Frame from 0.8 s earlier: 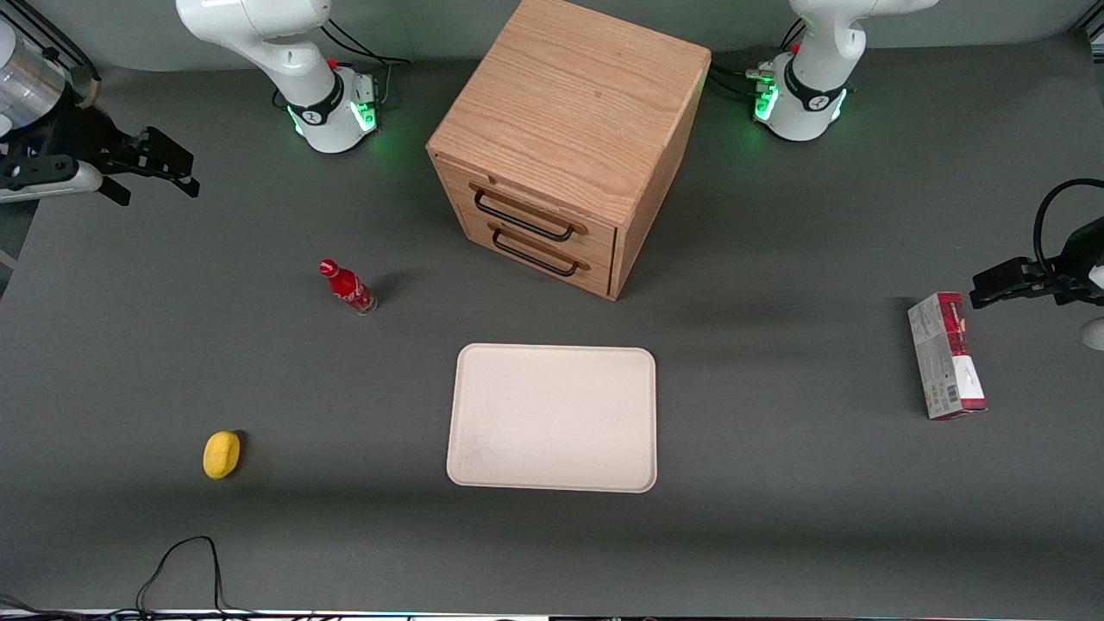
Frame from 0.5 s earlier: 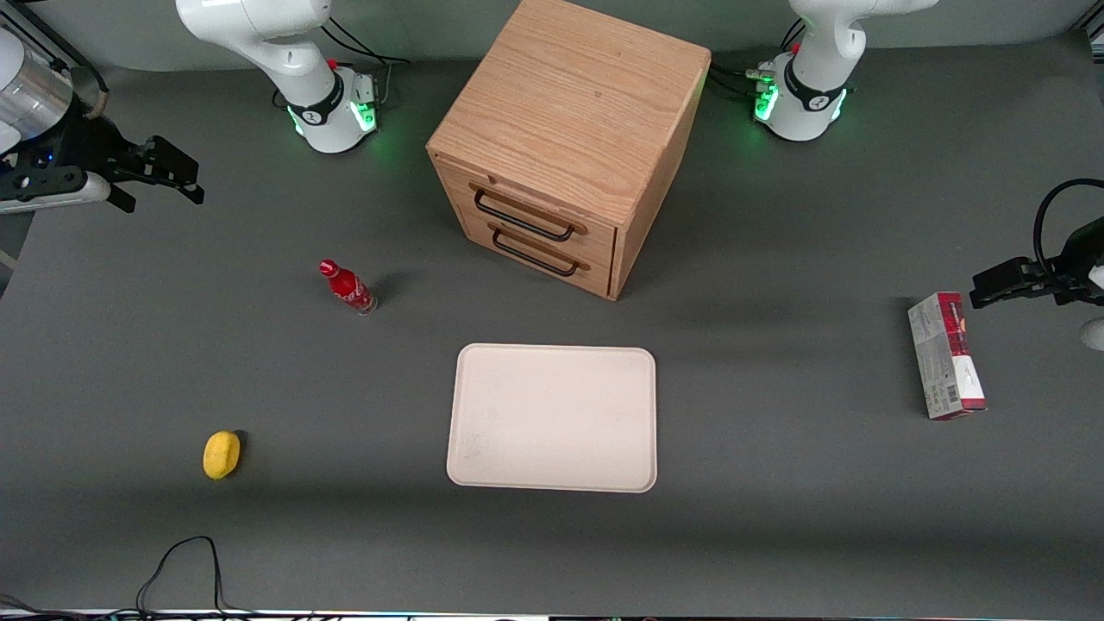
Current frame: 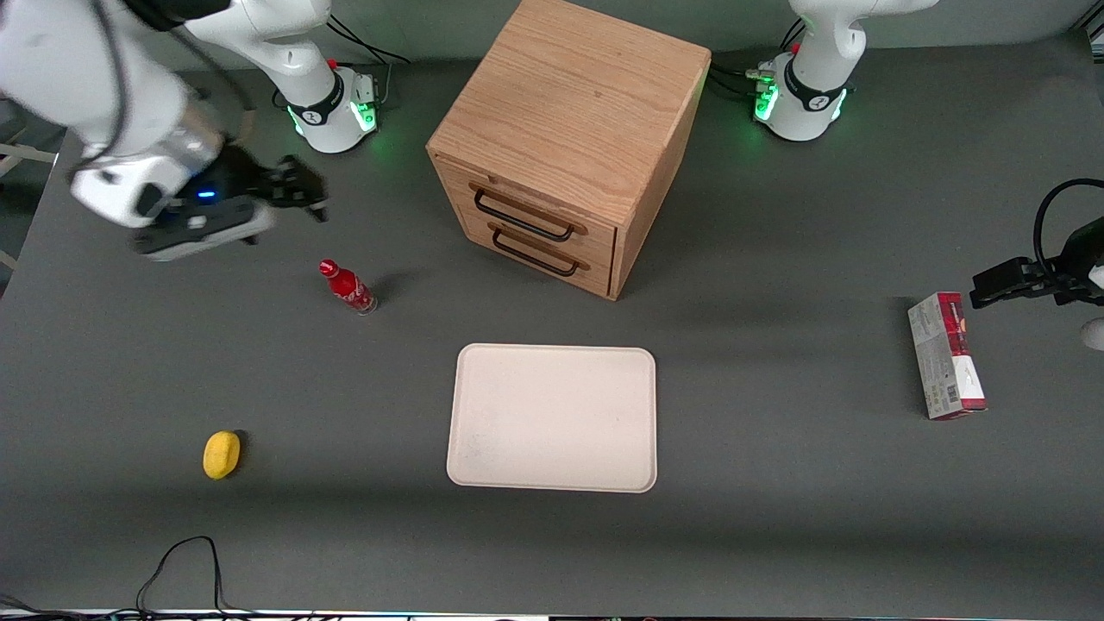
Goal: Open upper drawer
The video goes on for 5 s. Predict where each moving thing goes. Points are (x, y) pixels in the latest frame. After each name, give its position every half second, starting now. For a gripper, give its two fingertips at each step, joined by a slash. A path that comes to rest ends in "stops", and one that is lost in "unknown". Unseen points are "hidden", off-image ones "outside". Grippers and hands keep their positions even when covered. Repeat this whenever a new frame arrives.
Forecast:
wooden upper drawer with black handle: (555, 157) (555, 157) (555, 157) (555, 157) (553, 161) (532, 199) (510, 239) (498, 260) (494, 267) stops
gripper: (256, 238)/(321, 217) (430, 186)/(479, 140) (470, 236)/(500, 183) (492, 260)/(518, 212) (498, 267)/(524, 221) (476, 313)/(500, 265) (430, 367)/(456, 318) (403, 392)/(433, 340) (334, 411)/(378, 357) (174, 278)/(237, 264) (163, 201)/(226, 198)

